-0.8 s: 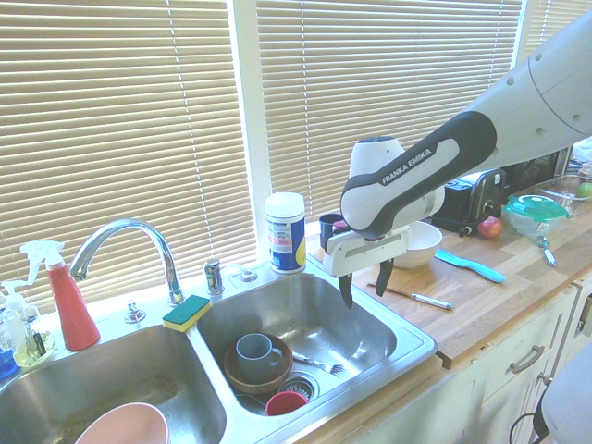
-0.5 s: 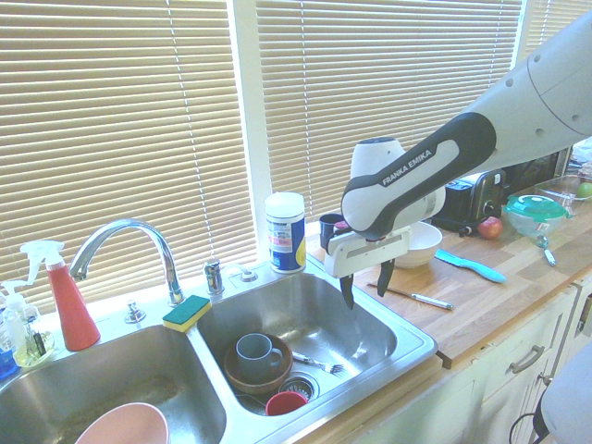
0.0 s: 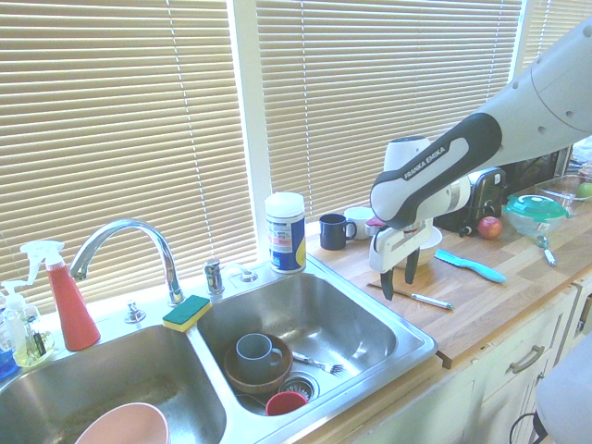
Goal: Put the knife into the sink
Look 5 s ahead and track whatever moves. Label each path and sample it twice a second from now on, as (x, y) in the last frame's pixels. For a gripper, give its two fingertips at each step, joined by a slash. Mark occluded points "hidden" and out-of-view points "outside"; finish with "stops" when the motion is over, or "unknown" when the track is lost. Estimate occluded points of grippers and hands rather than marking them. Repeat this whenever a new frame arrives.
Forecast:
silver table knife: (412, 296) (412, 296) (412, 296) (412, 296) (412, 296) (412, 296) (412, 296) (410, 298) (408, 296) (395, 280) (371, 282)
white gripper with black fingers: (389, 301)/(409, 284) (410, 302)/(427, 285) (418, 302)/(435, 285) (420, 306)/(437, 290) (423, 311)/(439, 294) (424, 316)/(440, 299) (422, 314)/(433, 302) (424, 312)/(430, 306) (424, 308)/(427, 304) (411, 294)/(415, 290) (383, 296)/(388, 292)

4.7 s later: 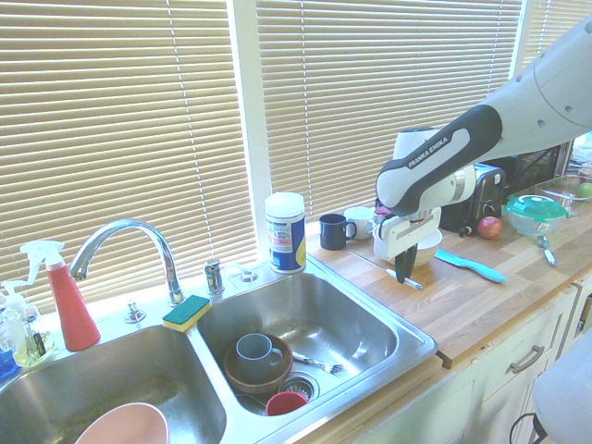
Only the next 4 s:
silver table knife: (387, 270) (357, 292) (327, 314) (299, 335) (297, 346) (297, 353) (298, 356) stops
white gripper with black fingers: (401, 284)/(406, 280) (368, 307)/(373, 303) (334, 329)/(339, 326) (302, 351)/(308, 348) (299, 362)/(304, 358) (299, 369)/(305, 365) (300, 372)/(306, 369) (299, 372)/(309, 367) (291, 364)/(312, 355)

